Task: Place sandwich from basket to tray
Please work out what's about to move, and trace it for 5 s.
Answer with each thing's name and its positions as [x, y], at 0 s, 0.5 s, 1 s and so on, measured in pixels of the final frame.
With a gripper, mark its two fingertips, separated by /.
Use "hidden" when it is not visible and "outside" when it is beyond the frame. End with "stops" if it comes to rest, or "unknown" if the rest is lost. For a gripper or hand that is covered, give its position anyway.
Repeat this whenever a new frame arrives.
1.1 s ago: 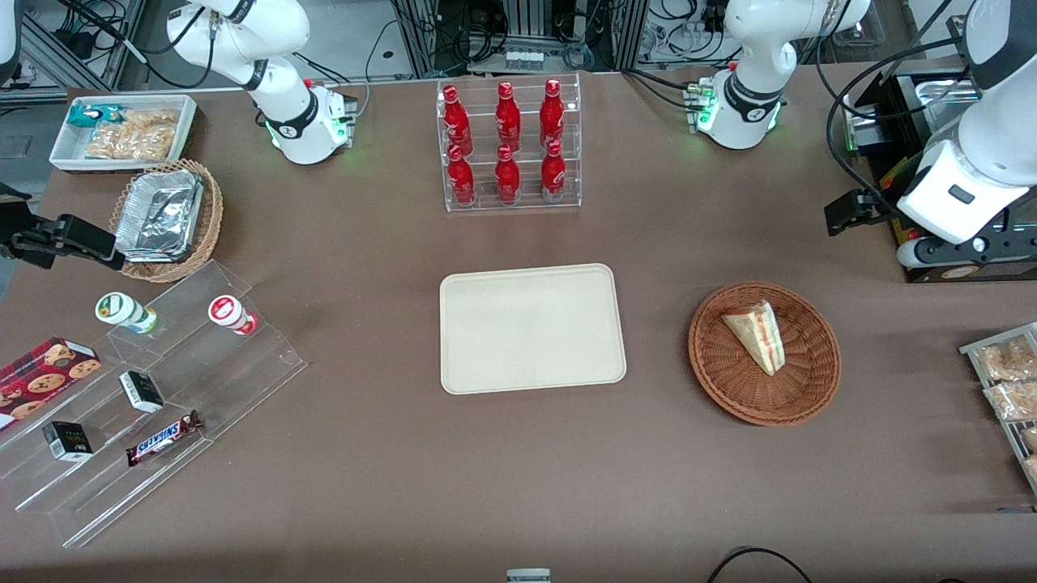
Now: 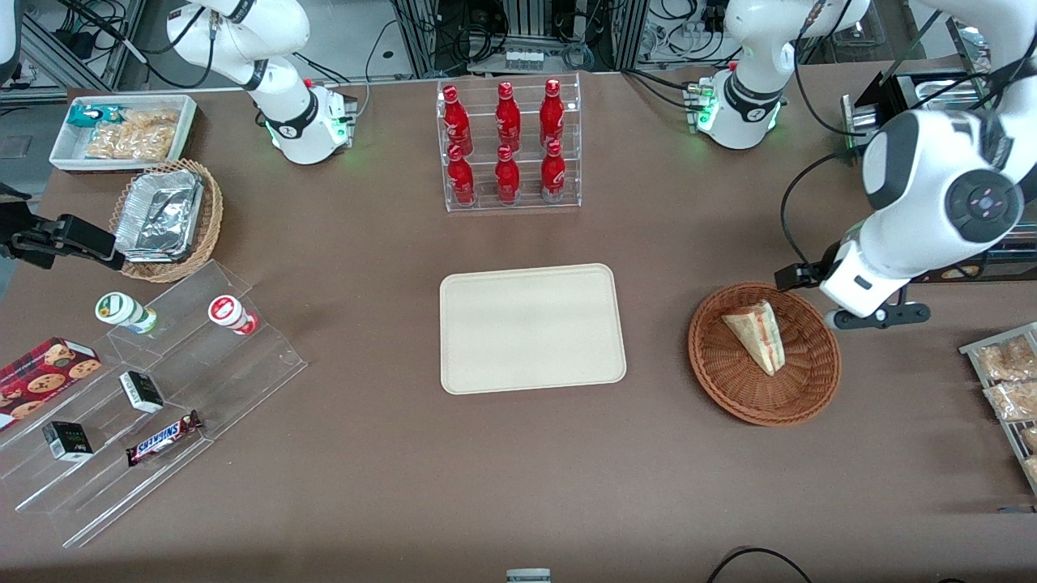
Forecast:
wrapped triangular sandwich: [757, 335] [756, 337] [756, 339] [755, 341] [743, 346] [679, 348] [602, 335] [580, 330] [558, 324] [543, 321] [543, 321]
right gripper: [823, 321]/[862, 317] [800, 333]/[834, 325] [777, 345]/[805, 332] [758, 355]/[782, 339] [744, 354]/[764, 343] [673, 348]/[694, 345] [592, 336]/[614, 335] [569, 335]/[593, 334] [546, 333]/[573, 333] [588, 333]/[620, 331] [770, 335]/[810, 329]

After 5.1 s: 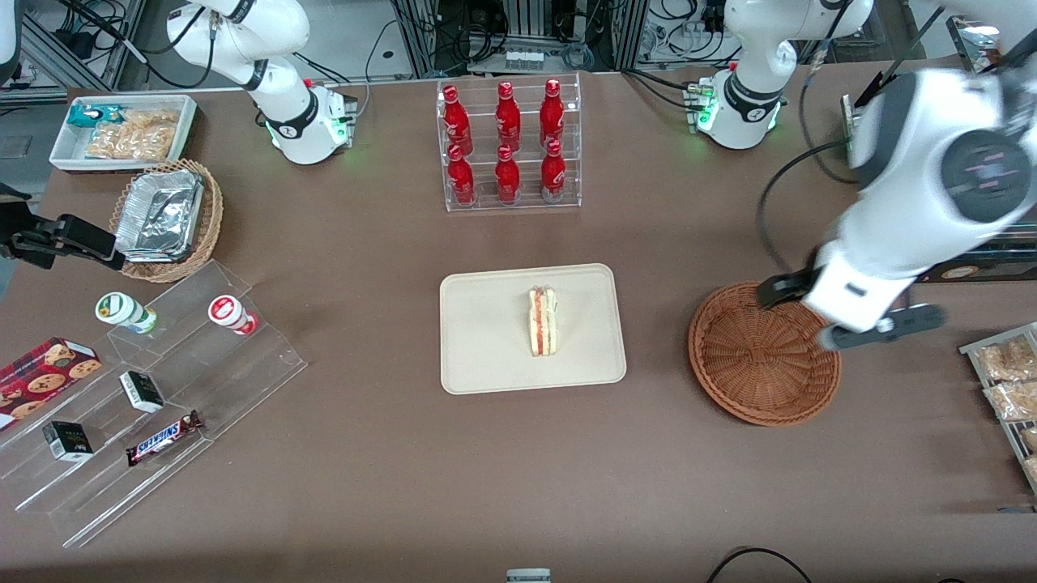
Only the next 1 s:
right gripper: [810, 335]/[852, 329] [931, 257]/[971, 253] [943, 225]/[982, 223]

